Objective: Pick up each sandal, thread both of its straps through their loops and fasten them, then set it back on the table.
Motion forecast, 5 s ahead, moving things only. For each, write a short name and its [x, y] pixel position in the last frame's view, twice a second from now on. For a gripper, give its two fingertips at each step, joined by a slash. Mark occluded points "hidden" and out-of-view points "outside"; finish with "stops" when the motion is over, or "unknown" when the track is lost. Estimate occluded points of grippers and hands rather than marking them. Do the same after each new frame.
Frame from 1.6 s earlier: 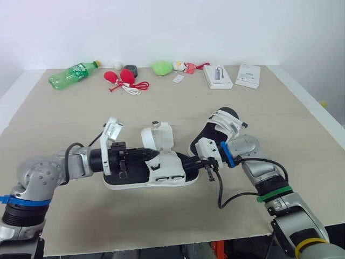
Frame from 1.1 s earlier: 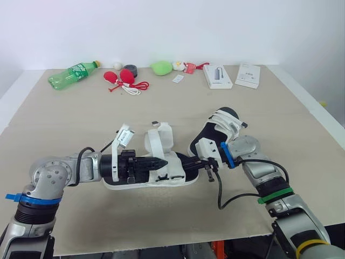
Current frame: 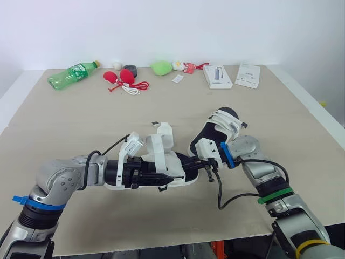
left gripper: [174, 179]/[174, 178] [169, 170]/[168, 169] [166, 166]/[165, 165] [167, 180]/[166, 176] [153, 197]/[151, 178] [163, 214]/[159, 196] [176, 200]/[169, 185] [177, 195]/[170, 182] [170, 204]/[168, 198] [166, 213]/[165, 211] [151, 226]/[152, 205]

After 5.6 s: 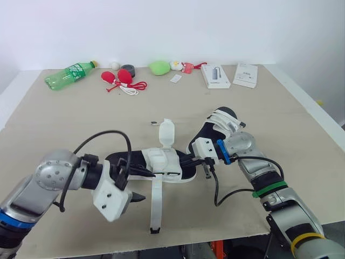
left gripper: [156, 176]/[146, 198] [167, 192]/[154, 207] [170, 196]/[166, 201] [169, 169]/[168, 171] [156, 146]/[156, 145] [155, 138]/[154, 137] [158, 142]/[156, 141] [156, 141]/[151, 135] [153, 135]/[146, 127] [156, 136]/[154, 135] [157, 140]/[156, 139]

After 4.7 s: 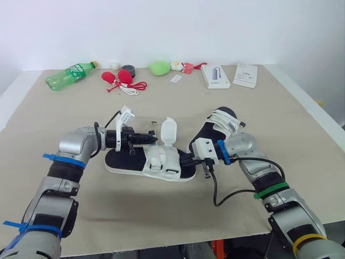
black and white sandal: [153, 161] [153, 161] [152, 167] [151, 172] [151, 172] [151, 172] [152, 170] [152, 168] [153, 165] stops
left gripper: [158, 140]/[157, 138] [156, 140]/[155, 139] [153, 140]/[152, 139] [153, 137]/[152, 136] [166, 122]/[164, 122] [168, 110]/[161, 114] [176, 110]/[171, 113] [183, 110]/[181, 112] [189, 109]/[188, 111] [186, 126]/[184, 129] [184, 162]/[175, 170]

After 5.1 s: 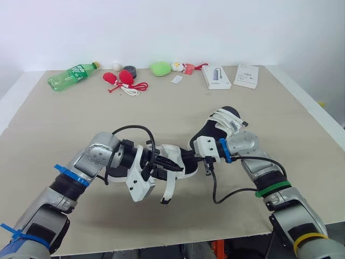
left gripper: [183, 169]/[173, 179] [174, 181]/[170, 171] [175, 195]/[172, 180] [176, 199]/[172, 186] [175, 182]/[171, 173] [173, 158]/[171, 154] [181, 148]/[180, 147] [186, 155]/[185, 154] [186, 154]/[185, 153] [186, 154]/[185, 153] [184, 157]/[183, 155]

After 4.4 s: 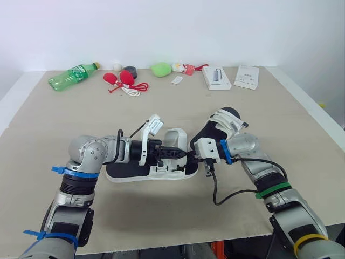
black and white sandal: [153, 164] [153, 164] [153, 164] [153, 164] [153, 164] [153, 164] [153, 164] [153, 164] [154, 164] [155, 162] [158, 158]
left gripper: [187, 154]/[186, 153] [184, 156]/[183, 155] [181, 158]/[180, 157] [180, 162]/[179, 161] [182, 167]/[181, 166] [182, 155]/[181, 153] [182, 154]/[180, 153] [178, 165]/[176, 157] [174, 174]/[171, 157] [176, 196]/[169, 180] [183, 190]/[175, 176]

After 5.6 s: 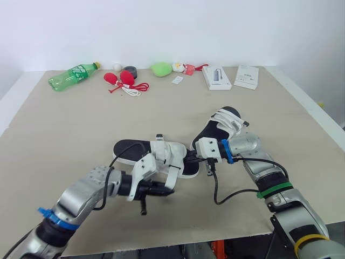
left gripper: [175, 192]/[173, 189] [172, 203]/[170, 201] [165, 174]/[157, 192] [180, 184]/[170, 198] [178, 186]/[173, 193] [167, 178]/[165, 180] [177, 182]/[168, 190] [181, 188]/[177, 191] [180, 160]/[178, 163] [183, 142]/[182, 141] [194, 142]/[192, 141]

